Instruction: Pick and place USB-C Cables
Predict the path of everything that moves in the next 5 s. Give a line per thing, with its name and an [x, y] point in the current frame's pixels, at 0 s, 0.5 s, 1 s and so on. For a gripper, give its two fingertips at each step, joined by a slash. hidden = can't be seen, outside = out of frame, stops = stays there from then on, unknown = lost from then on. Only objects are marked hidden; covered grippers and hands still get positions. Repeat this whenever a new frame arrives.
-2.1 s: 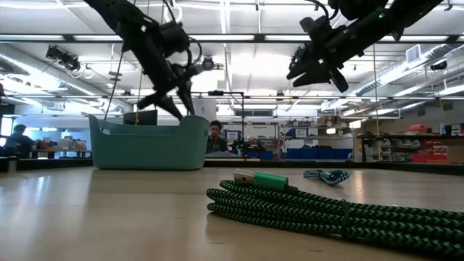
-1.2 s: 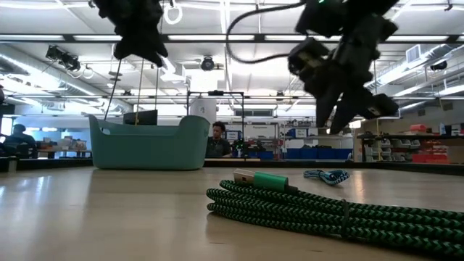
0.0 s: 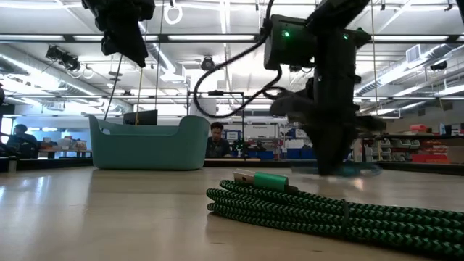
blue braided cable bundle: [336, 170] [243, 132] [150, 94] hidden hidden hidden hidden hidden hidden hidden hidden
robot's left gripper: [144, 64]/[146, 56] [137, 3]/outside [124, 3]/outside [124, 5]/outside [123, 6]/outside [123, 6]/outside [123, 7]/outside [123, 8]/outside [123, 6]/outside [123, 6]/outside [124, 11]/[128, 3]
robot's right gripper: [324, 176]/[326, 176] [199, 67]/[200, 68] [154, 89]/[155, 91] [149, 123]/[152, 126] [143, 110]/[147, 118] [150, 59]/[155, 68] [204, 29]/[210, 34] outside outside outside [413, 139]/[366, 159]

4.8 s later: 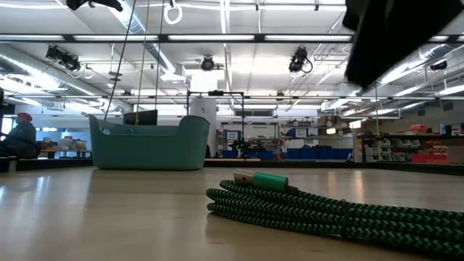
green braided cable bundle: [342, 215] [351, 214] [348, 133] [264, 23] [164, 62] [143, 99] [139, 97] hidden hidden hidden hidden
robot's left gripper: [123, 9]/[126, 0] [129, 16]/[133, 8] [143, 17]/[147, 10] [147, 9]/[151, 2] outside outside stops
robot's right gripper: [404, 28]/[358, 89] outside [457, 118]/[455, 119] [260, 30]/[261, 32] [155, 69]/[155, 71] [140, 111]/[141, 112] [128, 78]/[130, 84] [140, 92]/[142, 98] [150, 111]/[157, 120] [152, 81]/[159, 92] [222, 94]/[226, 95]

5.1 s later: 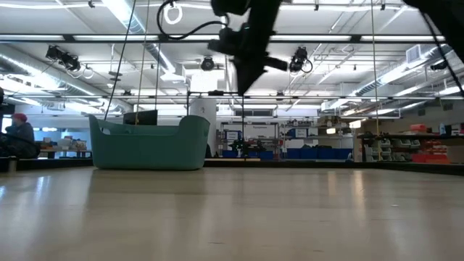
dark cable bundle: hidden hidden hidden hidden hidden hidden [217, 69] [198, 95] [179, 120] [167, 136] hidden
teal plastic basket: [149, 144] [149, 144] [149, 144] [149, 144] [149, 144] [149, 144] [150, 144] [155, 144] [160, 144] [164, 144] [166, 144]
robot's right gripper: [238, 96]/[239, 96] [386, 88]/[387, 88] outside outside outside outside [198, 45]/[199, 48] [154, 95]/[155, 97] [161, 121]/[163, 122] [168, 124]/[171, 126] [171, 126]/[178, 131]

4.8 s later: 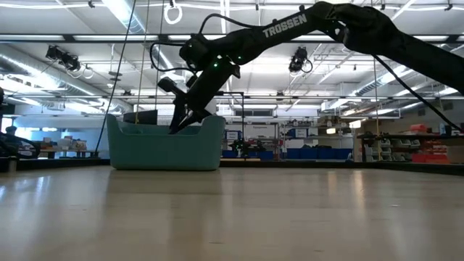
robot's left gripper: outside outside outside outside outside [141, 35]/[141, 33] [142, 46]/[142, 45] [140, 54]/[140, 53] [140, 54]/[140, 54] [138, 62]/[139, 62] [125, 55]/[125, 55]
robot's right gripper: [171, 127]/[175, 130] [173, 108]/[184, 116] [210, 38]/[211, 39] [286, 17]/[286, 18] [350, 6]/[350, 6] [366, 6]/[366, 6] [352, 18]/[352, 18] [354, 31]/[354, 31] [348, 47]/[348, 47] [347, 56]/[347, 56] [347, 61]/[346, 62]

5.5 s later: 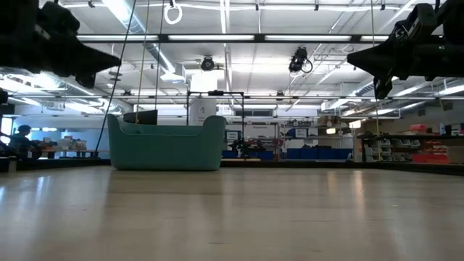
robot's left gripper: [119, 58]/[119, 58] [124, 72]/[123, 70] stops
robot's right gripper: [347, 59]/[346, 61] [347, 58]/[346, 60] [352, 49]/[351, 50] [378, 19]/[376, 21] [379, 7]/[378, 8] [378, 23]/[376, 24] [376, 44]/[375, 45] [377, 56]/[375, 57] stops

